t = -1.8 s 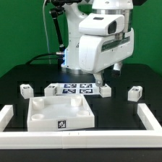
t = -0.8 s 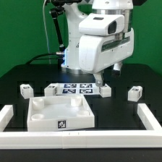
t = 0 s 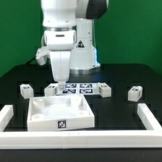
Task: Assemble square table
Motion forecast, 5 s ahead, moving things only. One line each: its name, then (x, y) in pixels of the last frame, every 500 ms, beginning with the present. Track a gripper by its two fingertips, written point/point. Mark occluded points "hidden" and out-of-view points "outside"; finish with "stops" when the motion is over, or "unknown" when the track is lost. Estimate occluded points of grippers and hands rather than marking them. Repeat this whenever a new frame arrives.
white square tabletop: (60, 113) (60, 113) (60, 113) (60, 113) (61, 114) (69, 116) (89, 119) (99, 119) (106, 119) (113, 120) (113, 120)
gripper: (63, 88)/(63, 79) (61, 91)/(58, 82) (56, 108)/(54, 98) (55, 105)/(54, 101) (54, 103)/(54, 102) (59, 104)/(59, 103) (86, 107)/(86, 106) (92, 107)/(92, 106) (106, 108)/(106, 106) (106, 109)/(106, 108) (107, 114)/(105, 104)

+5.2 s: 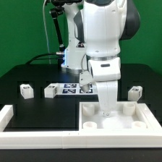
white table leg: (135, 93) (135, 93) (135, 93) (135, 93) (135, 93) (135, 93) (135, 93) (135, 93) (135, 93) (135, 93) (133, 90)
gripper: (107, 115)/(105, 104) (107, 115)/(105, 104) (111, 103)/(113, 93) (114, 102)/(125, 93) (121, 95)/(140, 90) (122, 94)/(144, 93) (121, 94)/(143, 93) (122, 91)/(142, 92) (124, 93)/(144, 95) (127, 94)/(144, 96) (131, 94)/(140, 95)

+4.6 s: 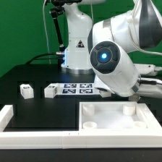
white table leg: (135, 93) (132, 89) (129, 84) (126, 76) (126, 69) (141, 72) (156, 75) (151, 83) (147, 91) (142, 100) (141, 106)
gripper: (129, 94)/(142, 96) (131, 94)/(140, 95) (124, 84)/(134, 84) (123, 80)/(133, 79) (117, 68)/(128, 66) (119, 62)/(132, 61) (149, 66)/outside (144, 77)/(158, 75) (144, 78)/(158, 76) (135, 90)/(148, 89) (133, 96)/(146, 95)

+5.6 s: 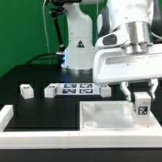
gripper: (135, 101)/(148, 100) (133, 103)/(149, 102) (127, 104)/(155, 101) (123, 102)/(151, 100) (121, 104)/(150, 101) (125, 105)/(154, 103) (132, 105)/(146, 104) (132, 106)/(146, 107) (130, 105)/(141, 108) (134, 103)/(138, 107) (134, 100)/(150, 106)

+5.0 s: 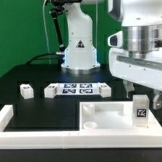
gripper: (134, 100)/(150, 106) (130, 101)/(158, 106) (129, 102)/(156, 104) (136, 102)/(149, 104) (135, 102)/(141, 106) (134, 101)/(142, 107) (129, 102)/(152, 108) (128, 103)/(159, 105) (136, 103)/(149, 105) (137, 103)/(144, 107) (137, 103)/(145, 108)

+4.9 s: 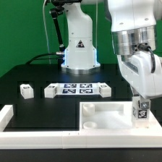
gripper: (139, 103)/(143, 107) (131, 102)/(153, 109) (130, 105)/(160, 107) (134, 107)/(153, 107) (135, 106)/(148, 108) (136, 105)/(144, 110) (139, 105)/(143, 110) (143, 105)/(140, 110) (143, 104)/(139, 112) (146, 87)/(145, 95) (146, 88)/(145, 96)

